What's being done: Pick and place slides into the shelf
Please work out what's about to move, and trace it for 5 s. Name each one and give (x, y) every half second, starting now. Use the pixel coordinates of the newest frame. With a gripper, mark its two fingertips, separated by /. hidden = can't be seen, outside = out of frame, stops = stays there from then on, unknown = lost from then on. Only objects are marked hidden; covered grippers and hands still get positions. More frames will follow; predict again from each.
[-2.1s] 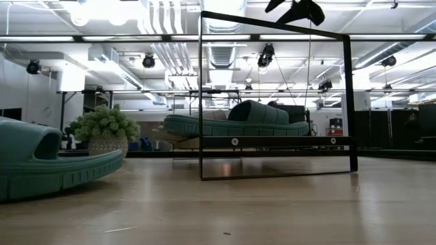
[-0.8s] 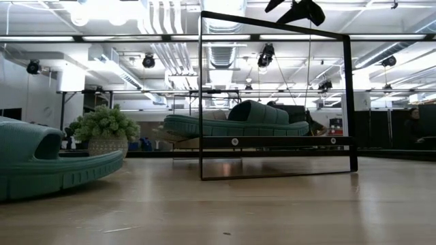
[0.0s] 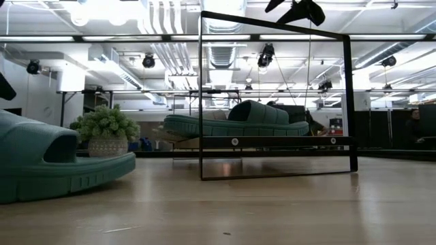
green slide sandal: (41, 159) (40, 140) (38, 122) (42, 61) (70, 17) (111, 0) (126, 1) (133, 1) (134, 1) stops
robot's left gripper: (5, 92)/outside (13, 109)/outside (4, 114)/(3, 114) (25, 44)/(25, 44) (94, 12)/(94, 12) outside outside stops
robot's right gripper: (267, 13)/(275, 25) (267, 13)/(275, 25) (267, 13)/(275, 25) (267, 13)/(275, 25) outside/(269, 3) outside outside outside outside outside outside

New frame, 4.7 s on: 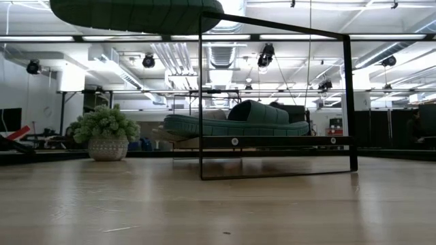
green slide sandal: (136, 0) (136, 0) (136, 0) (137, 0) (140, 0) (142, 0) (144, 0) (149, 0) (152, 1) (156, 4) (161, 6)

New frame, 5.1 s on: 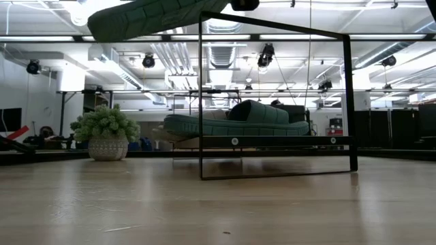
green slide sandal: (161, 7) (195, 21) (223, 22) hidden (246, 15) (255, 45) (262, 68) (268, 82) (265, 96) (253, 109) (247, 112)
black metal shoe rack: (255, 112) (255, 112) (255, 112) (255, 112) (255, 112) (255, 112) (255, 112) (257, 112) (256, 111) (247, 111) (241, 111)
green slide sandal: (237, 122) (237, 122) (237, 122) (237, 122) (237, 122) (237, 122) (237, 122) (239, 122) (238, 121) (230, 121) (225, 120)
robot's left gripper: outside (145, 1)/(147, 7) outside outside outside outside stops
robot's right gripper: outside outside outside outside outside (285, 25)/(285, 25) (296, 35)/(296, 35) (302, 52)/(302, 52) (309, 66)/(309, 66) (298, 93)/(298, 93) (296, 92)/(296, 94)

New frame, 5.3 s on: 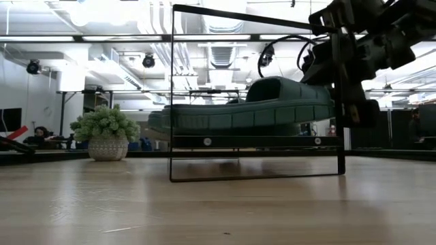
green slide sandal: (251, 111) (251, 111) (251, 111) (251, 111) (251, 111) (251, 111) (251, 111) (251, 111) (248, 107) (244, 101) (248, 101)
robot's right gripper: (301, 88)/(307, 104) (314, 72)/(322, 97) (315, 91)/(320, 101) (329, 103)/(330, 106) (323, 90)/(324, 93) (338, 84)/(342, 92) (323, 100)/(337, 114) (327, 109)/(331, 113) (334, 104)/(335, 105) (326, 92)/(328, 93) (331, 93)/(337, 98)

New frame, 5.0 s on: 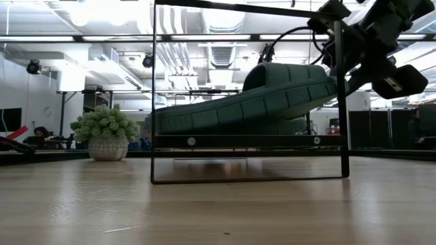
green slide sandal: (248, 101) (262, 94) (262, 94) (262, 94) (262, 95) (262, 102) stops
black metal shoe rack: (242, 108) (258, 107) stops
green slide sandal: (228, 120) (237, 120) stops
robot's right gripper: (331, 93)/(337, 98) (344, 90)/(361, 104) (307, 53)/(318, 69) (301, 45)/(307, 59) (313, 58)/(313, 58) (308, 75)/(308, 75) (308, 94)/(308, 94) (289, 39)/(290, 42) outside outside outside

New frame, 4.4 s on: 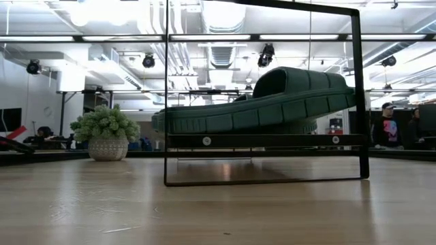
robot's left gripper: outside outside (95, 4)/(95, 4) (99, 42)/(99, 42) (100, 57)/(100, 57) (101, 61)/(101, 61) stops
robot's right gripper: outside outside outside outside outside outside (324, 42)/(324, 42) (344, 62)/(344, 62) stops

